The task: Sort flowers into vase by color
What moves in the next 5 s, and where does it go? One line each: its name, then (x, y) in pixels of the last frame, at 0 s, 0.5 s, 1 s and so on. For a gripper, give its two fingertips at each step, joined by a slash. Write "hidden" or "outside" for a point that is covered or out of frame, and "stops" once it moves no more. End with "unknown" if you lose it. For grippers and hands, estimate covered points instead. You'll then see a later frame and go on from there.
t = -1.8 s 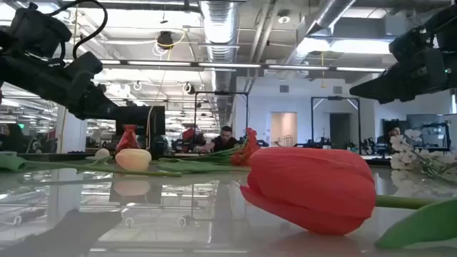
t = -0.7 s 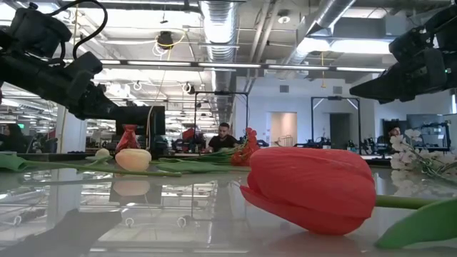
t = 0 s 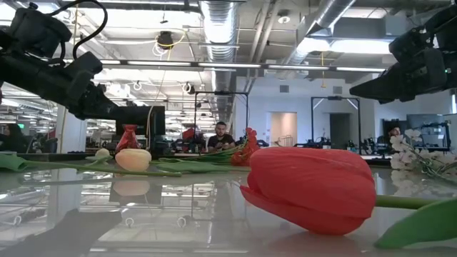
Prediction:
red small-blossom flower bunch: (232, 152) (232, 152) (232, 152) (232, 152) (232, 152) (232, 152) (232, 152) (233, 146) (235, 98) (206, 56) (159, 47)
robot's left gripper: (126, 118)/(127, 117) (126, 118)/(127, 117) (133, 102)/(134, 97) (144, 58)/(141, 51) (187, 106)/(186, 106) (194, 143)/(192, 143) (192, 158)/(190, 158) (188, 163)/(188, 163) (198, 114)/(198, 114) (185, 82)/(185, 82) (153, 78)/(153, 78)
robot's right gripper: (351, 94)/(350, 95) (351, 94)/(350, 95) (351, 93)/(349, 94) (346, 67)/(345, 70) (349, 73)/(348, 76) (347, 38)/(345, 41) (312, 19)/(303, 28) (298, 46)/(288, 50) (305, 61)/(296, 64) (308, 58)/(299, 62) (299, 57)/(292, 60)

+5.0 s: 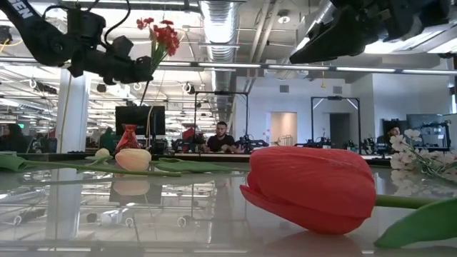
red small-blossom flower bunch: (159, 47) (149, 59) (146, 67) (147, 72) (149, 79) (152, 90) (157, 89) stops
robot's left gripper: (153, 78)/(153, 78) (144, 92)/(144, 92) (138, 87)/(138, 87) (143, 99)/(143, 99) (143, 105)/(144, 105) (140, 113)/(145, 112) (133, 104)/(137, 103) (130, 116)/(134, 114) (129, 94)/(127, 88) (89, 39)/(69, 28) (8, 76)/outside
robot's right gripper: (299, 57)/(292, 60) (300, 55)/(292, 59) (299, 53)/(292, 57) (299, 44)/(291, 50) (307, 38)/(297, 44) (308, 37)/(297, 43) (308, 36)/(297, 43) (306, 33)/(296, 40) (306, 33)/(296, 40) (308, 24)/(297, 33) outside/(298, 2)

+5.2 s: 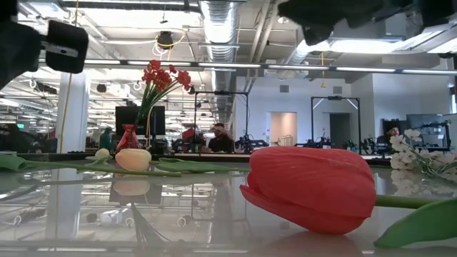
red small-blossom flower bunch: hidden hidden hidden hidden hidden (151, 14) (147, 20) (144, 26) (139, 29) (141, 38) (136, 54)
robot's left gripper: outside outside outside outside outside outside (139, 12)/(139, 12) (136, 47)/(136, 47) (138, 51)/(138, 51) (139, 60)/(139, 60) (134, 77)/(134, 77)
robot's right gripper: outside/(281, 9) outside outside outside outside outside (264, 15)/(254, 32) (263, 48)/(254, 59) (262, 71)/(255, 79) (264, 69)/(256, 77) (268, 66)/(259, 75)

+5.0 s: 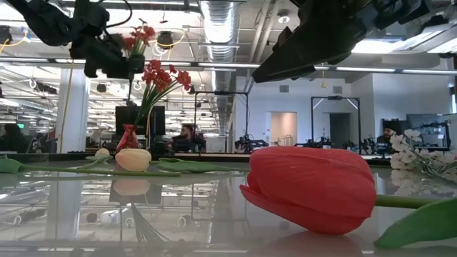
red small-blossom flower bunch: (136, 54) (139, 56) (142, 63) (145, 71) (147, 81) (151, 88) stops
robot's left gripper: (134, 77)/(134, 77) (137, 80)/(137, 80) (139, 86)/(139, 86) (138, 90)/(140, 90) (135, 96)/(140, 96) (129, 97)/(134, 98) (140, 89)/(141, 85) (134, 60)/(123, 48) (98, 13)/outside (102, 18)/(69, 5) (123, 27)/(92, 17)
robot's right gripper: (268, 66)/(259, 75) (267, 66)/(259, 75) (267, 66)/(259, 76) (267, 66)/(259, 75) (267, 65)/(259, 75) (267, 65)/(259, 75) (266, 63)/(258, 74) (265, 63)/(258, 73) (263, 64)/(256, 74) (290, 51)/(277, 69) outside

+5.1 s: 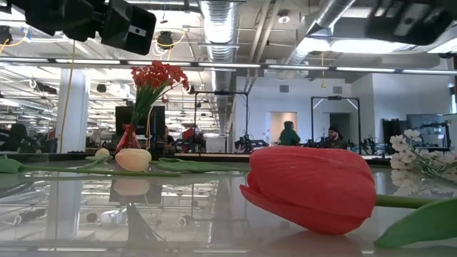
red tulip: (338, 196) (338, 196) (351, 197) (360, 197) (360, 197) (360, 197) hidden hidden hidden hidden (195, 29)
robot's left gripper: (124, 24)/(93, 13) (107, 5)/outside (101, 2)/outside (103, 3)/outside (105, 2)/outside (103, 7)/outside (102, 10)/outside (111, 14)/(76, 3) (168, 7)/outside outside (192, 14)/(183, 6)

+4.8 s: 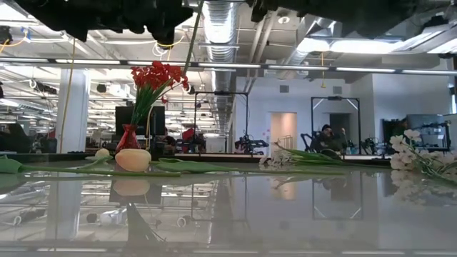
red tulip: (196, 29) (193, 29) (186, 32) (181, 34) (166, 20) (134, 27) (129, 30) (138, 37) (132, 37) (136, 46) (139, 54)
robot's left gripper: (190, 10)/(181, 2) (194, 22)/(188, 15) (196, 19)/(190, 11) (191, 23)/(191, 22) (172, 7)/(172, 7) (138, 33)/(138, 33) (132, 52)/(132, 52) (136, 64)/(136, 64) (137, 62)/(137, 62) (137, 79)/(137, 79) (141, 88)/(141, 88)
robot's right gripper: outside outside (191, 5)/(191, 5) (188, 5)/(189, 8) (194, 25)/(197, 36) (206, 68)/(205, 78) (206, 75)/(206, 83) (206, 74)/(206, 82) (207, 76)/(207, 85) (205, 72)/(205, 81) (206, 72)/(205, 81)

